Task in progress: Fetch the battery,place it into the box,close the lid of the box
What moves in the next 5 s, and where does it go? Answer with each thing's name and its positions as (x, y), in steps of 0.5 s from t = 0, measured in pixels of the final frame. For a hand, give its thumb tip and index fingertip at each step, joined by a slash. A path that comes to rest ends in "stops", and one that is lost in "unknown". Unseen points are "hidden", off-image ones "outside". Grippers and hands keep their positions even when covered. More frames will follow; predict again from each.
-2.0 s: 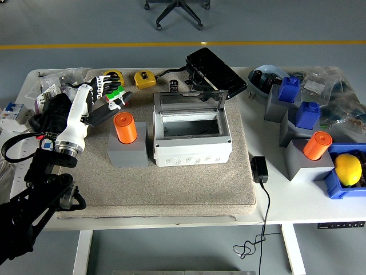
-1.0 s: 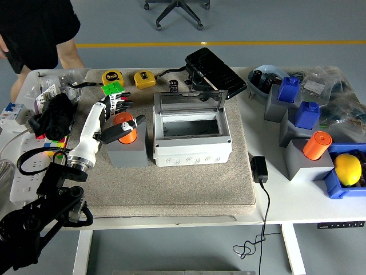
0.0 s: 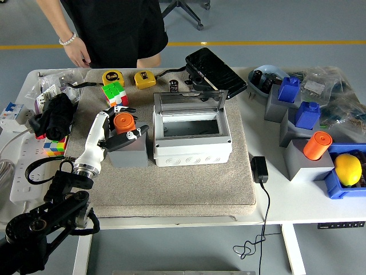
orange cylindrical battery: (125, 128) (125, 130) (129, 130) (138, 118) (163, 119) (191, 127) (203, 131) (200, 136) (181, 136) (177, 136) (176, 135)
white plastic box: (192, 135) (192, 135) (192, 135) (192, 137) (190, 140) stops
transparent hinged box lid: (190, 102) (190, 102) (190, 102) (190, 103) (190, 107) stops
five-fingered robot hand: (148, 127)/(136, 111) (150, 128)/(138, 115) (152, 122)/(140, 116) (163, 113)/(152, 106) (189, 124)/(182, 114) (214, 139)/(212, 116) (227, 152)/(225, 121) (230, 154)/(226, 119) (229, 151)/(225, 119) (227, 145)/(221, 117) (197, 144)/(190, 119)
human hand with bracelet on the left: (90, 62)/(86, 67) (90, 57)/(89, 60) (121, 49)/(121, 53) (114, 46)/(117, 48) (112, 50)/(115, 52) (114, 51)/(116, 53) stops
human hand with watch on the right: outside outside (198, 68)/(201, 82) (187, 90)/(194, 100) (186, 96)/(191, 108) (183, 93)/(188, 107) (184, 95)/(188, 109) stops

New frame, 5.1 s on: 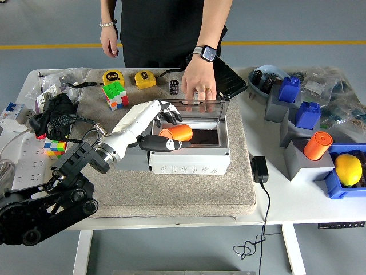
orange cylindrical battery: (176, 135) (176, 136) (187, 136) (206, 136) (207, 136) (208, 136) (204, 136) (188, 139) stops
five-fingered robot hand: (190, 144)/(182, 120) (184, 156)/(175, 133) (199, 152)/(191, 130) (213, 151)/(205, 129) (223, 157)/(216, 135) (224, 158)/(218, 133) (214, 154)/(208, 130) (192, 137)/(185, 115) (200, 98)/(192, 70) (208, 102)/(200, 76) (206, 118)/(198, 95)

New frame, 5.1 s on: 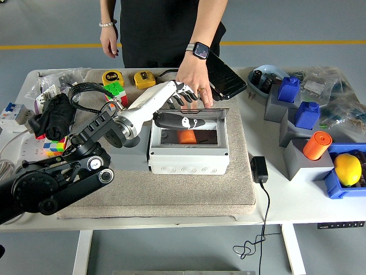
transparent hinged box lid: (190, 114) (190, 124) (190, 132) stops
five-fingered robot hand: (205, 122)/(197, 99) (209, 135)/(201, 115) (201, 120)/(192, 103) (160, 73)/(152, 63) (116, 51)/(110, 47) (97, 39)/(91, 37) (97, 43)/(92, 41) (96, 40)/(89, 27) (89, 32)/(84, 24) (73, 29)/(73, 21) (58, 26)/(63, 19)
human hand with bracelet on the left: (115, 53)/(117, 56) (115, 52)/(117, 55) (116, 39)/(117, 43) (118, 21)/(118, 25) outside outside outside outside outside outside outside
human hand with watch on the right: (178, 93)/(184, 109) (178, 92)/(184, 109) (178, 92)/(184, 109) (106, 66)/(112, 79) (1, 25)/(1, 36) outside outside outside outside outside outside

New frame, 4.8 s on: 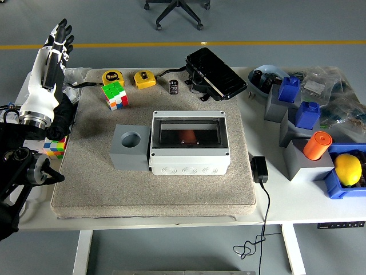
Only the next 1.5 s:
five-fingered robot hand: (62, 27)/(65, 19) (53, 24)/(60, 19) (91, 53)/(87, 53) (97, 62)/(93, 61)

